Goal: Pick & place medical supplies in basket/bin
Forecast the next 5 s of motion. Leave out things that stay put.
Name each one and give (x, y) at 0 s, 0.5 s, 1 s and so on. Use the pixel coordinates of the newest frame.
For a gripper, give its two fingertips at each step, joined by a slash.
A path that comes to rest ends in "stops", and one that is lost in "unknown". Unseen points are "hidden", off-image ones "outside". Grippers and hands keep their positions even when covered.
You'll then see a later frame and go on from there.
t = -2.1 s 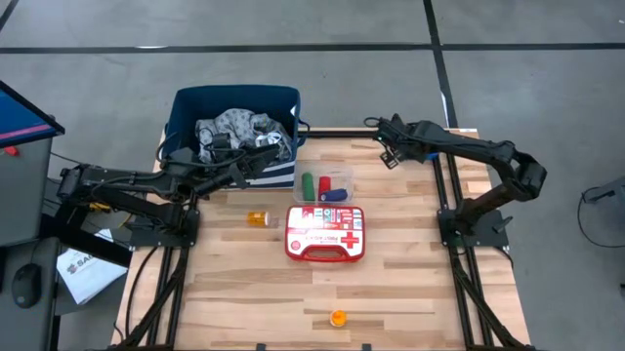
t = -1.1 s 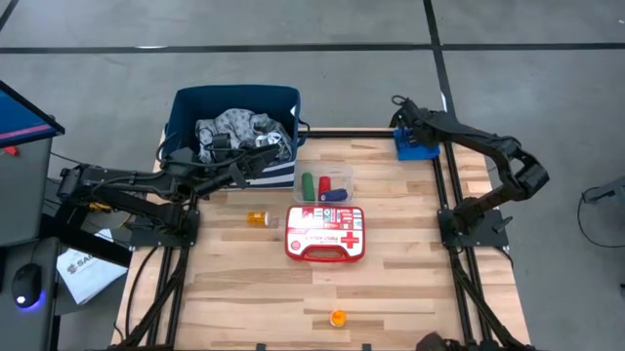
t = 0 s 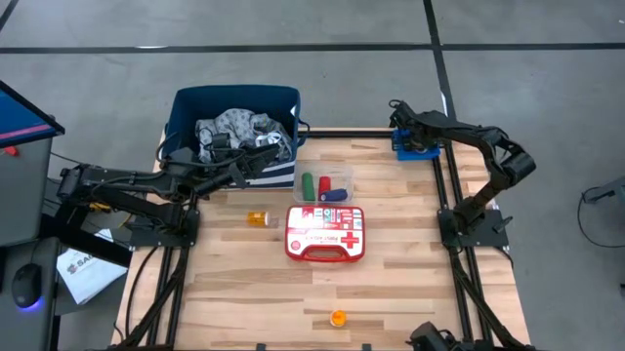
robot's left gripper: (278, 145)/(278, 150) (278, 145)/(278, 150) (278, 145)/(278, 150) (282, 153)/(282, 160) (284, 161)/(282, 170) (285, 162)/(283, 170) (282, 153)/(283, 161) (282, 153)/(284, 162) (285, 161)/(287, 170) (285, 162)/(288, 171) (288, 173)/(288, 183)
robot's right gripper: (414, 146)/(425, 145) (414, 145)/(428, 144) (400, 142)/(414, 142) (365, 196)/(375, 191) (341, 259)/(340, 252) (327, 275)/(320, 268) (333, 255)/(324, 252) (350, 262)/(337, 257) (369, 295)/(357, 289) (369, 300)/(356, 283) (351, 304)/(339, 287)

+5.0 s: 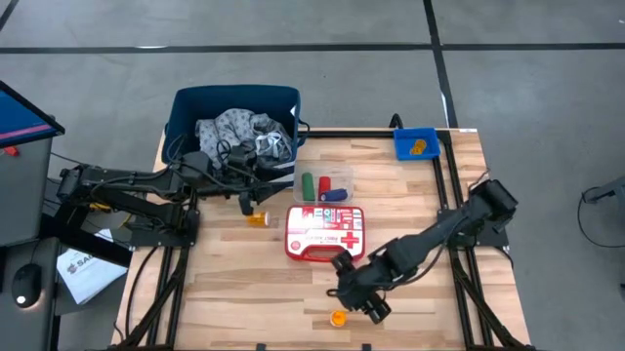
orange pill bottle: (338, 318) (338, 318) (338, 318) (338, 318) (338, 318) (338, 318) (338, 317) (334, 306) hidden hidden (350, 230)
robot's right gripper: (351, 304)/(339, 287) (349, 317)/(337, 300) (346, 323)/(334, 307) (344, 329)/(333, 314) (341, 329)/(329, 314) (344, 325)/(333, 311) (343, 325)/(334, 313) (337, 317)/(329, 305) (330, 294)/(322, 281) (345, 248)/(338, 234) (360, 189)/(358, 179)

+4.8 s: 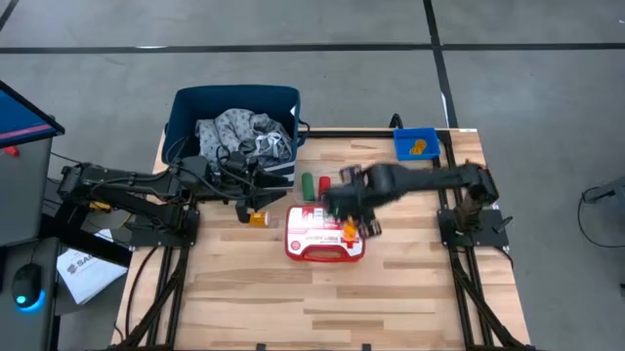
orange pill bottle: (350, 229) (350, 231) (350, 231) (350, 231) (350, 231) (350, 231) (352, 221) (368, 189) (389, 163) (411, 141) (411, 135)
robot's right gripper: (354, 213)/(350, 200) (360, 201)/(358, 193) (359, 234)/(354, 220) (353, 235)/(348, 218) (352, 237)/(347, 221) (352, 235)/(348, 222) (353, 227)/(349, 214) (367, 195)/(365, 183) (391, 155)/(394, 143) (410, 136)/(415, 125) (407, 133)/(414, 124)

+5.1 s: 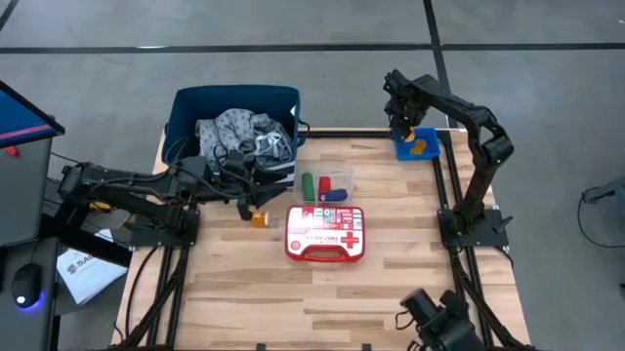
orange pill bottle with white cap: (259, 219) (259, 219) (259, 219) hidden hidden (259, 219) (259, 220) (259, 220) (262, 222) (271, 232) (280, 237)
robot's left gripper: (287, 175)/(287, 186) (287, 174)/(287, 185) (287, 175)/(287, 186) (288, 183)/(288, 194) (279, 217)/(278, 230) (256, 210)/(256, 225) (251, 212)/(251, 230) (251, 211)/(253, 228) (255, 219)/(256, 230) (263, 228)/(265, 239) (275, 232)/(277, 243)
robot's right gripper: (405, 134)/(411, 125) (403, 136)/(411, 127) (400, 133)/(405, 127) (365, 157)/(364, 152) (359, 202)/(355, 191) (359, 224)/(356, 211) (361, 231)/(358, 218) (360, 231)/(357, 218) (360, 231)/(358, 218) (362, 236)/(359, 223) (362, 245)/(358, 231)

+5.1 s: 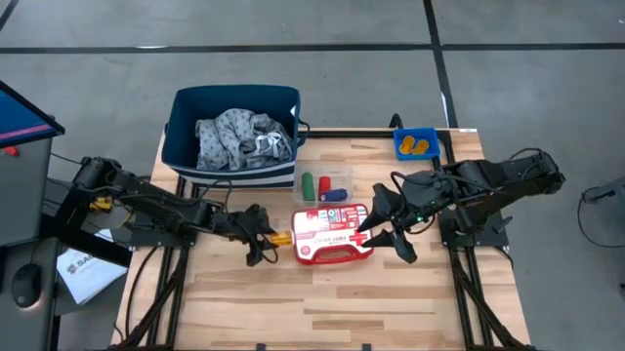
orange pill bottle with white cap: (282, 238) (285, 230) (286, 224) (285, 223) (285, 222) (285, 219) (284, 217) stops
robot's left gripper: (276, 235)/(277, 245) (281, 228)/(281, 238) (283, 223)/(282, 233) (283, 223)/(282, 233) (283, 222)/(282, 232) (283, 219)/(281, 230) stops
robot's right gripper: (361, 245)/(358, 232) (352, 249)/(348, 234) (319, 245)/(314, 224) (302, 229)/(299, 208) (299, 227)/(297, 208) (298, 221)/(296, 202) (293, 223)/(292, 205) (293, 217)/(291, 199) stops

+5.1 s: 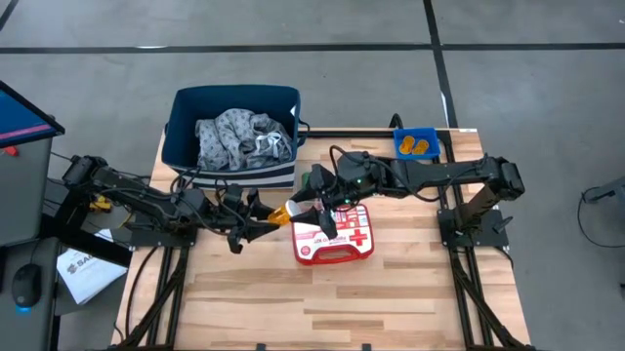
orange pill bottle with white cap: (283, 214) (284, 213) (284, 212) (284, 212) (285, 216) (291, 216) (325, 199) (372, 170) (411, 141) (418, 130) (421, 131)
robot's left gripper: (282, 215)/(279, 226) (282, 215)/(279, 226) (283, 216)/(279, 227) (283, 217)/(280, 228) (283, 220)/(280, 231) (281, 222)/(276, 235) (268, 237)/(264, 251) (267, 236)/(263, 250) (266, 232)/(264, 246) (267, 225)/(266, 239) (269, 218)/(269, 232)
robot's right gripper: (290, 219)/(289, 202) (290, 218)/(289, 204) (290, 218)/(289, 204) (291, 216)/(290, 201) (292, 222)/(292, 207) (293, 222)/(292, 207) (326, 205)/(328, 191) (370, 172)/(377, 161) (401, 142)/(413, 135) (415, 124)/(428, 124) (417, 124)/(430, 126)

